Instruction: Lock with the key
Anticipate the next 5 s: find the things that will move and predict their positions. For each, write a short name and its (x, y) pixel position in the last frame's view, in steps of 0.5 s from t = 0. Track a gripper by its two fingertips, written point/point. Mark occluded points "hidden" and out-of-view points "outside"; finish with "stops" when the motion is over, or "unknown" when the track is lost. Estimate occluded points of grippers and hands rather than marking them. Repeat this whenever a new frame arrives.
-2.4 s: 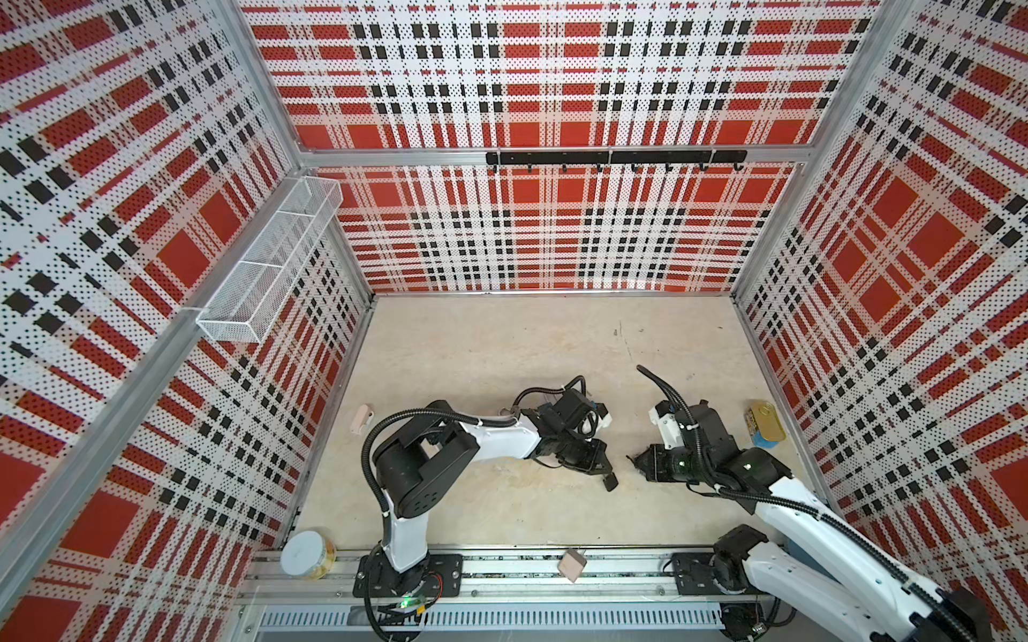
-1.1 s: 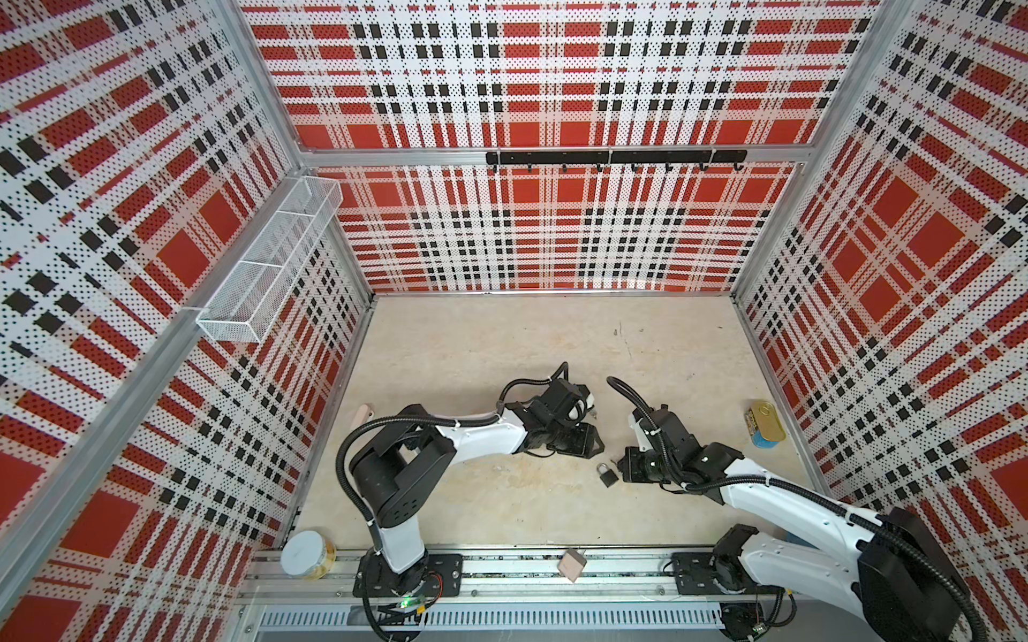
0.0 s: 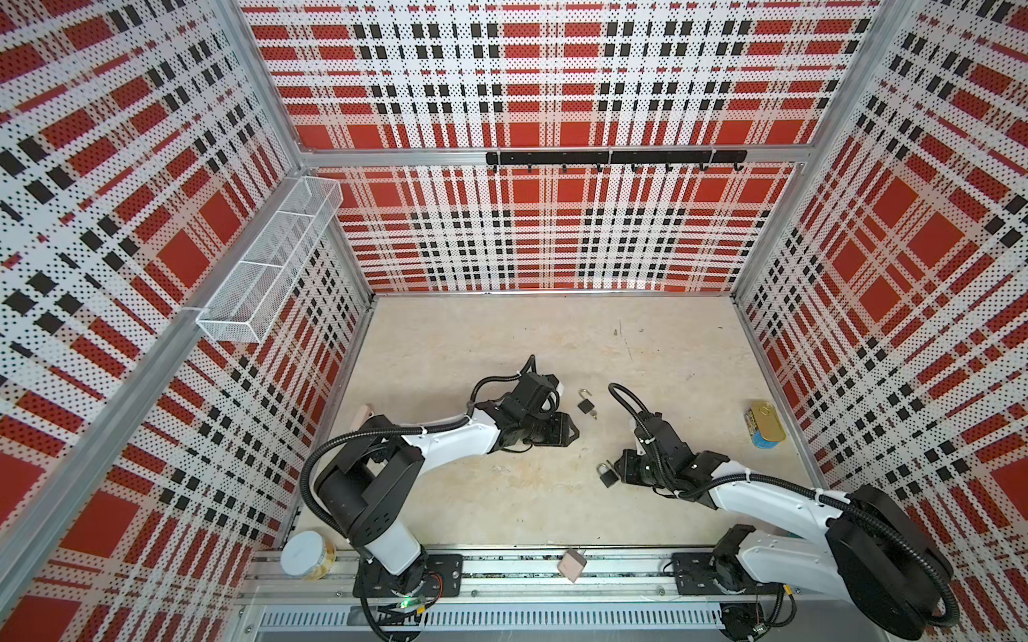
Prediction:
robot's left gripper: (563, 434)/(578, 434) (555, 424)/(569, 424) (523, 396)/(537, 394) (519, 388)/(533, 385) (509, 389)/(524, 387) (507, 392)/(522, 389) (506, 393)/(520, 390) (505, 394)/(519, 391) (503, 394)/(517, 391) (509, 393)/(523, 390) (531, 393)/(544, 390)
robot's right gripper: (616, 466)/(621, 466) (619, 460)/(627, 461) (593, 426)/(606, 424) (580, 402)/(595, 399) (577, 396)/(592, 392) (576, 401)/(590, 397) (576, 408)/(589, 403) (577, 409)/(588, 404) (578, 407)/(587, 403) (579, 405)/(588, 400) (570, 419)/(579, 413)

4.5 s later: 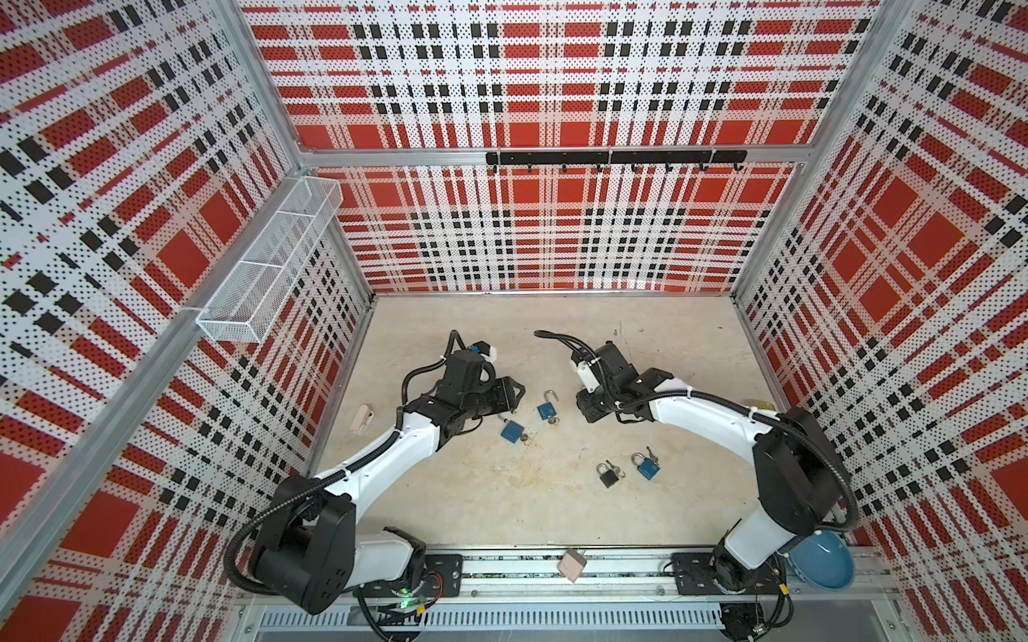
robot's left gripper: (509, 393)/(523, 390) (530, 393)/(544, 390) (555, 398)/(567, 395) (564, 401)/(574, 399) (569, 403)/(576, 401) (570, 404)/(576, 402) (572, 405)/(574, 404) (575, 404)/(576, 403) (567, 400)/(568, 400) (562, 375)/(563, 375) (561, 374)/(562, 373)
robot's right gripper: (579, 405)/(588, 400) (570, 419)/(579, 413) (566, 425)/(575, 418) (566, 426)/(575, 419) (566, 425)/(575, 418) (567, 425)/(576, 418) (568, 425)/(576, 418) (569, 426)/(577, 419) (568, 411)/(584, 401) (577, 393)/(587, 387) (567, 389)/(572, 384)

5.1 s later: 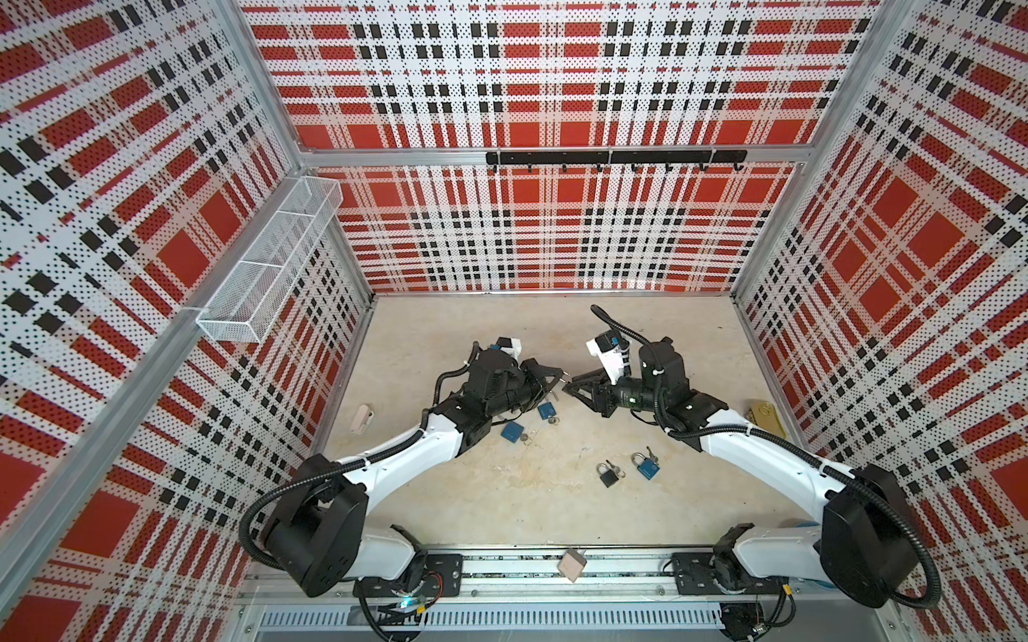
robot's left gripper: (561, 374)/(562, 373) (562, 370)/(562, 369) (561, 367)/(561, 366) (560, 369)/(561, 368) (559, 368)/(560, 366) (540, 356)/(549, 348) (563, 379)/(571, 376) (562, 387)/(567, 385) stops

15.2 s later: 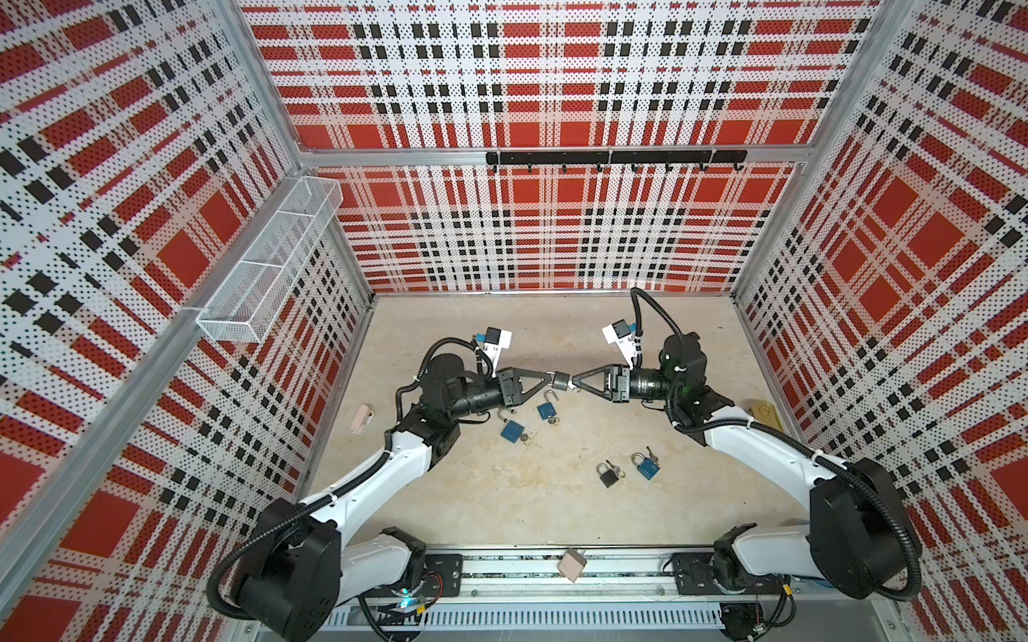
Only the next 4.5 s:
black padlock: (557, 380) (545, 376) (558, 395) (595, 428) (603, 431) (601, 434) (599, 432) (597, 429) stops
small silver key: (573, 384) (580, 388) (607, 399) (627, 418) (636, 420) (633, 418) stops
robot's left gripper: (550, 379)/(550, 378) (535, 371)/(535, 371) (551, 397)/(551, 396) (592, 423)/(593, 423) (601, 426)/(602, 427) (600, 431)/(601, 431) (594, 429)/(602, 430) (593, 420)/(607, 421) (586, 420)/(603, 423) (585, 416)/(603, 422)
robot's right gripper: (572, 382)/(572, 382) (585, 387)/(585, 387) (612, 400)/(612, 400) (634, 419)/(634, 419) (642, 421)/(642, 421) (639, 417)/(639, 417) stops

